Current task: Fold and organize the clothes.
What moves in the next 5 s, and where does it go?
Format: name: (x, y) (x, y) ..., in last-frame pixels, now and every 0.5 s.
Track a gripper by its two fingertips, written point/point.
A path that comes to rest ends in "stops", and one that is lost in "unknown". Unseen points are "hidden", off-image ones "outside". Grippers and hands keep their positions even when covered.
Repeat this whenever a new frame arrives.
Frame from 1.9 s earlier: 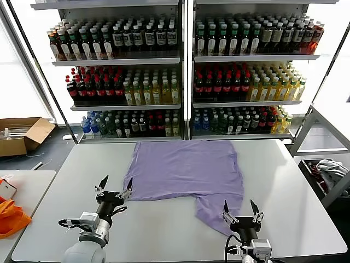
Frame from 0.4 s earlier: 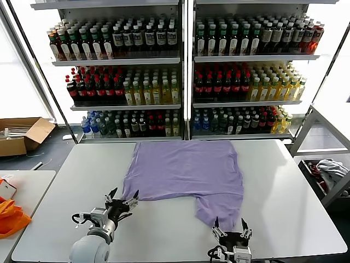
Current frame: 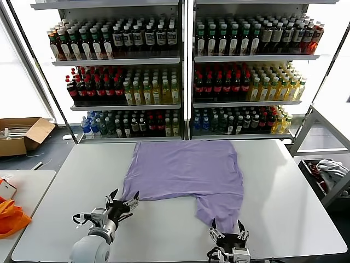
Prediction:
purple T-shirt: (189, 176) (189, 176) (189, 176) (188, 174) (187, 169) (186, 164) (186, 161) stops
robot's left gripper: (118, 190)/(138, 191) (120, 192)/(139, 194) (123, 194)/(137, 196) (130, 191)/(132, 191) (129, 181)/(130, 181) (132, 167)/(133, 167) (134, 159)/(135, 159) (126, 161)/(135, 162) (120, 166)/(139, 167) (120, 166)/(139, 168) (122, 168)/(139, 170)
robot's right gripper: (239, 222)/(215, 220) (238, 223)/(216, 221) (230, 222)/(221, 222) (228, 211)/(226, 211) (233, 189)/(231, 189) (229, 169)/(227, 169) (225, 159)/(223, 159) (230, 161)/(217, 160) (251, 172)/(231, 170) (252, 177)/(232, 176) (248, 181)/(231, 180)

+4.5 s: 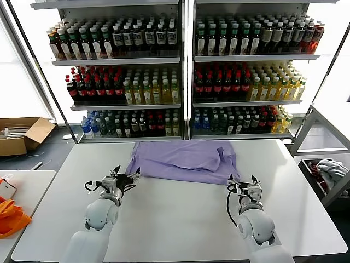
purple T-shirt: (185, 161) (184, 161) (184, 161) (183, 162) (181, 166) (181, 177) (182, 187) (183, 195) stops
robot's left gripper: (120, 166)/(139, 168) (122, 168)/(139, 170) (128, 173)/(135, 174) (127, 176)/(128, 176) (126, 179)/(128, 179) (123, 200)/(125, 200) (121, 222)/(124, 223) (108, 215)/(125, 216) (112, 186)/(135, 190) (118, 164)/(138, 168) (114, 161)/(132, 165)
robot's right gripper: (252, 177)/(232, 176) (248, 181)/(231, 180) (241, 183)/(235, 183) (239, 181)/(237, 181) (241, 181)/(239, 181) (247, 208)/(246, 208) (253, 220)/(246, 219) (266, 202)/(244, 201) (244, 167)/(223, 169) (225, 144)/(207, 148) (224, 140)/(207, 143)

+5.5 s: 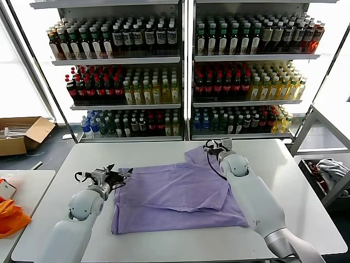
purple T-shirt: (183, 195) (183, 195) (183, 195) (182, 194) (182, 193) (182, 192) (182, 192) (182, 199) (183, 203) (184, 206) (184, 206)
robot's left gripper: (114, 165)/(132, 169) (113, 166)/(130, 169) (115, 170)/(132, 172) (122, 172)/(129, 173) (127, 172)/(128, 172) (127, 163)/(128, 163) (126, 165)/(128, 165) (126, 176)/(127, 176) (127, 189)/(128, 189) (128, 196)/(130, 197) (120, 191)/(134, 194)
robot's right gripper: (220, 144)/(204, 147) (218, 146)/(201, 149) (215, 151)/(201, 153) (210, 154)/(205, 155) (210, 154)/(209, 154) (213, 143)/(212, 143) (218, 148)/(217, 148) (229, 169)/(228, 169) (236, 184)/(235, 184) (235, 196)/(233, 196) (247, 200)/(233, 200)

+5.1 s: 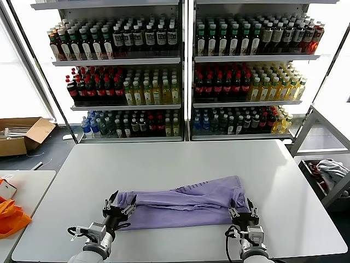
purple T-shirt: (184, 206) (184, 206) (179, 205) (174, 205) (121, 199) (110, 197) (127, 198) (134, 198) (137, 199) stops
robot's left gripper: (118, 191)/(134, 195) (112, 197)/(133, 198) (118, 206)/(131, 206) (118, 203)/(120, 203) (67, 181)/(69, 181) (65, 174)/(67, 174) (121, 181)/(123, 181) (154, 189)/(155, 189) (163, 193)/(172, 196) (155, 179)/(175, 181) (107, 172)/(128, 173)
robot's right gripper: (250, 198)/(232, 198) (255, 186)/(232, 186) (257, 182)/(232, 181) (259, 179)/(234, 179) (256, 177)/(232, 176) (262, 178)/(238, 177) (271, 185)/(246, 183) (273, 192)/(247, 189) (270, 192)/(245, 189) (266, 189)/(241, 187) (261, 189)/(237, 187)

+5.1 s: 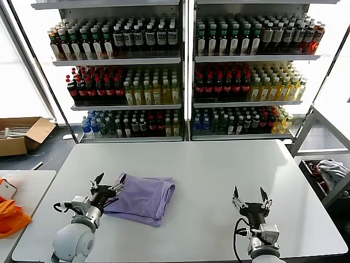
purple T-shirt: (138, 199) (138, 199) (138, 199) (138, 199) (137, 199) (117, 195) (73, 184) (117, 181) (162, 189) (182, 192) (182, 192)
robot's left gripper: (104, 174)/(125, 175) (102, 178)/(122, 179) (105, 186)/(124, 186) (112, 191)/(121, 190) (113, 189)/(115, 189) (92, 182)/(94, 182) (52, 165)/(53, 165) (130, 169)/(132, 169) (184, 176)/(186, 176) (201, 173)/(212, 175) (171, 167)/(191, 171)
robot's right gripper: (261, 189)/(237, 187) (259, 190)/(234, 188) (257, 190)/(233, 189) (257, 190)/(233, 189) (258, 187)/(234, 186) (257, 184)/(233, 184) (257, 184)/(233, 183) (263, 193)/(239, 192) (261, 197)/(237, 196) (254, 196)/(230, 195) (237, 195)/(217, 191)

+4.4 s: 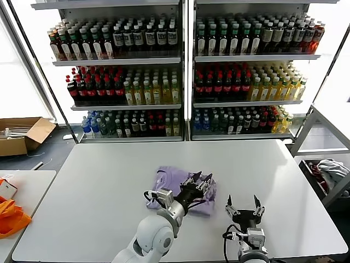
purple T-shirt: (182, 192) (182, 192) (183, 192) (186, 191) (191, 190) (197, 189) stops
robot's left gripper: (201, 173)/(210, 175) (178, 168)/(198, 172) (151, 166)/(171, 170) (143, 170)/(163, 173) (139, 172)/(159, 175) (134, 172)/(155, 175) (132, 174)/(153, 176) (129, 178)/(150, 179) (124, 181)/(146, 182) (122, 185)/(144, 186) (122, 187)/(144, 188)
robot's right gripper: (255, 196)/(231, 195) (243, 196)/(221, 192) (223, 191)/(208, 183) (216, 188)/(206, 180) (210, 185)/(207, 184) (220, 174)/(218, 173) (229, 161)/(217, 163) (215, 162)/(196, 167) (204, 168)/(185, 173) (201, 172)/(183, 176) (209, 166)/(190, 169)

